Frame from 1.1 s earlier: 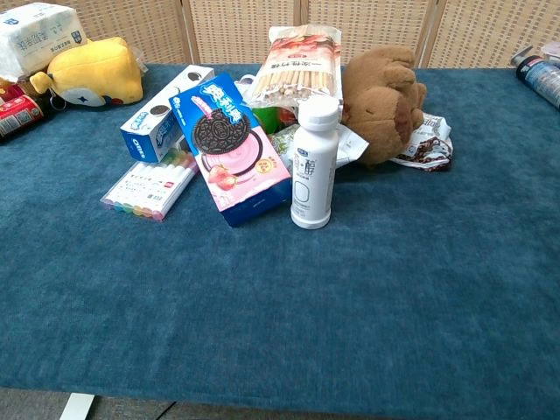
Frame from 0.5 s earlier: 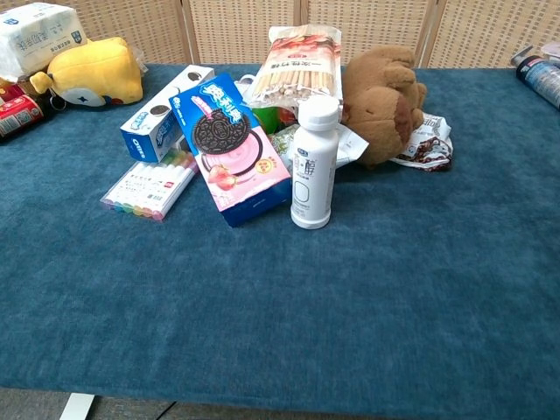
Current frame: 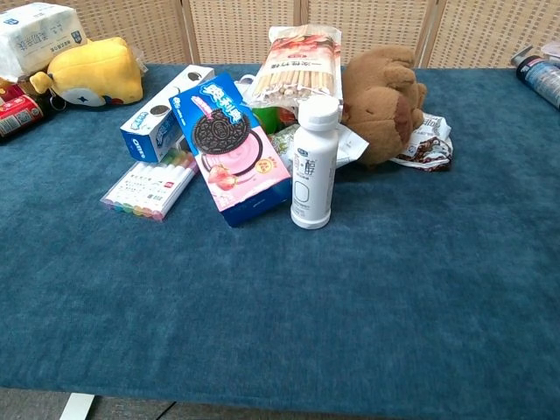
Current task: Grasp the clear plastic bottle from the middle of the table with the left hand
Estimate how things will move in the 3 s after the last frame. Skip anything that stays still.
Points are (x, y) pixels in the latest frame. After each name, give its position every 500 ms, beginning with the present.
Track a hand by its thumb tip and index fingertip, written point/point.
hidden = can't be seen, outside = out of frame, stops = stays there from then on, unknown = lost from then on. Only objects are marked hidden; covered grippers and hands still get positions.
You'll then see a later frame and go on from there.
five-fingered robot hand: outside outside outside (181, 65)/(270, 12) (227, 87)/(330, 44) (251, 105)/(351, 78) (267, 97)/(341, 72)

